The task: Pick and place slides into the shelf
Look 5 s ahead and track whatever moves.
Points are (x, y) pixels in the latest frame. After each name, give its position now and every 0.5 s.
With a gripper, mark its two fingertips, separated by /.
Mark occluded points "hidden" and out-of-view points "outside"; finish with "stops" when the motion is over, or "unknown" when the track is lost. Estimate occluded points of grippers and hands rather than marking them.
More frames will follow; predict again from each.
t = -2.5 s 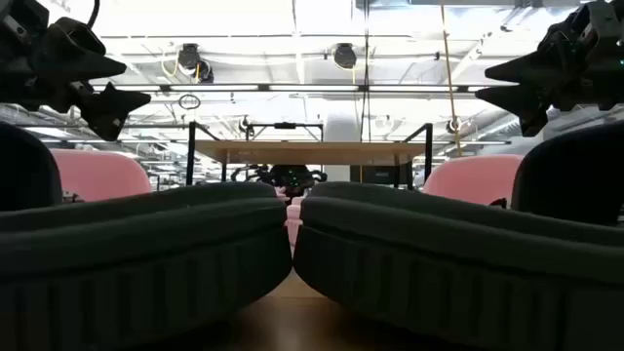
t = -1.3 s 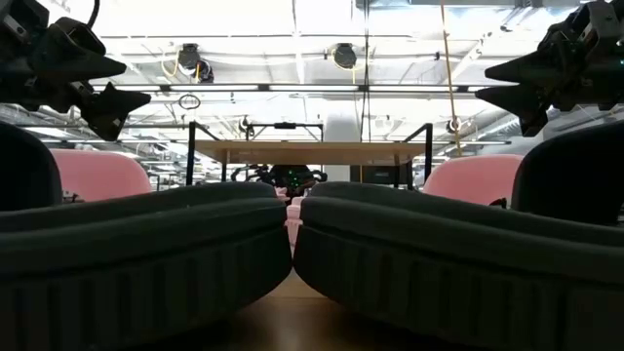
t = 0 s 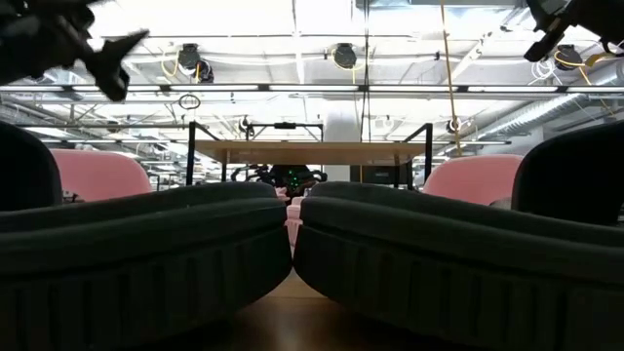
robot's left gripper: (147, 25)/outside outside outside outside outside outside outside (20, 10)/outside (34, 71)/(54, 13) (110, 4)/outside outside

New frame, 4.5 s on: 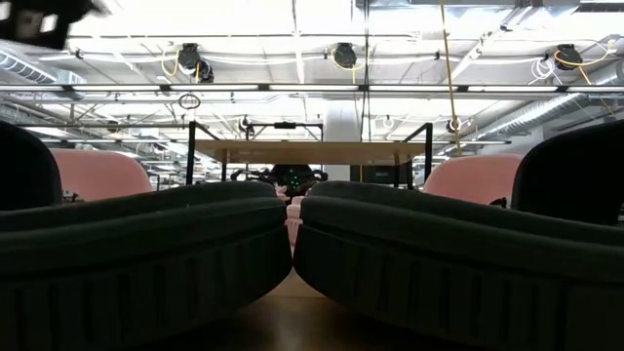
robot's left gripper: (110, 4)/outside outside (125, 10)/outside (143, 60)/(175, 15) (87, 128)/(142, 106) (82, 130)/(134, 120) (75, 153)/(123, 152) (56, 165)/(101, 172) (50, 160)/(92, 170) (71, 165)/(116, 172) (55, 178)/(101, 192)

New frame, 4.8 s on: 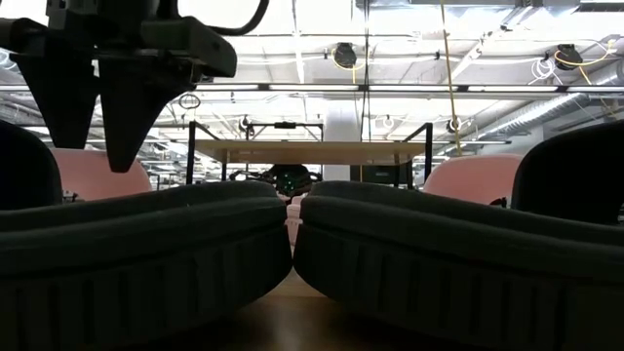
pink slide sandal: (144, 203) (144, 203) (137, 189) (152, 82) (219, 36) (271, 3) (261, 31) (261, 100) (252, 115) (245, 124) (242, 123)
robot's left gripper: (69, 164)/(114, 173) (47, 186)/(95, 202) (70, 185)/(79, 188) (127, 109)/(127, 109) (229, 46)/(229, 46) outside (276, 33)/(276, 33) (268, 100)/(268, 100) (257, 123)/(257, 123) stops
robot's right gripper: outside outside outside outside outside outside outside outside (388, 7)/(400, 4) stops

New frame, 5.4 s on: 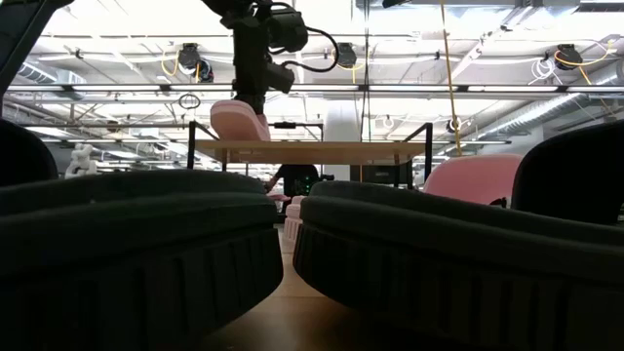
pink slide sandal: (240, 123) (235, 122) (231, 123) (229, 126) (227, 129) stops
wooden shelf with black frame: (310, 170) (309, 170) (301, 170) stops
robot's left gripper: (253, 124)/(253, 124) (251, 125)/(251, 125) (242, 129)/(241, 130) (240, 131)/(240, 132) (236, 132)/(236, 133) (235, 132)/(234, 135) (238, 129)/(234, 136) (241, 97)/(237, 105) (242, 29)/(235, 28) (311, 57)/(293, 64) (432, 27)/(423, 37)
robot's right gripper: (387, 7)/(400, 4) (387, 7)/(400, 4) (387, 7)/(400, 4) (387, 7)/(400, 4) (387, 7)/(400, 4) (387, 7)/(400, 4) (387, 7)/(400, 4) (387, 7)/(400, 4) (393, 1)/outside (403, 10)/(417, 7) (405, 12)/(420, 9)

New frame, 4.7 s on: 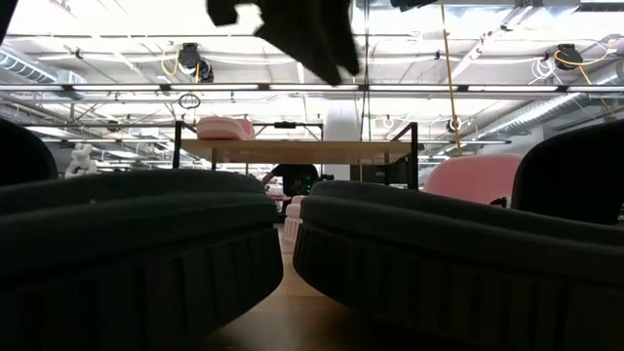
pink slide sandal: (433, 207) (433, 207) (433, 207) (433, 207) (433, 207) (433, 207) (430, 206) (417, 201) (361, 104) (314, 47) (304, 84)
robot's left gripper: (358, 71)/(341, 82) (456, 30)/(451, 37) (467, 103)/(461, 120) (466, 138)/(460, 158) (487, 126)/(484, 139) (451, 156)/(442, 170) (478, 162)/(471, 179) (470, 175)/(469, 177) (382, 80)/(382, 80) (310, 19)/(310, 20) (302, 76)/(302, 76)
robot's right gripper: (404, 11)/(418, 8) (406, 13)/(421, 10) (406, 9)/(421, 6) (407, 8)/(421, 5) (407, 7)/(421, 5) (407, 8)/(421, 5) (406, 7)/(421, 5) (404, 7)/(419, 5) (405, 2)/(420, 1) outside outside

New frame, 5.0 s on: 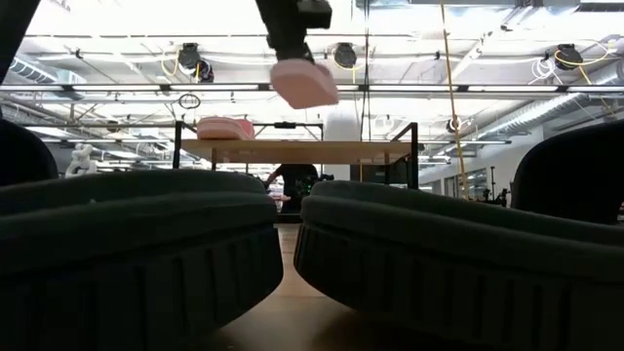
pink slide sandal: (304, 84) (291, 108) (279, 121) (274, 122) (273, 123) (272, 125) stops
robot's left gripper: (302, 76)/(302, 76) (286, 110)/(286, 110) (277, 117)/(277, 117) (269, 121)/(269, 121) (269, 122)/(269, 122) (266, 124)/(266, 126) (266, 124)/(267, 127) (266, 122)/(268, 130) (269, 112)/(271, 119) (264, 57)/(266, 60) outside

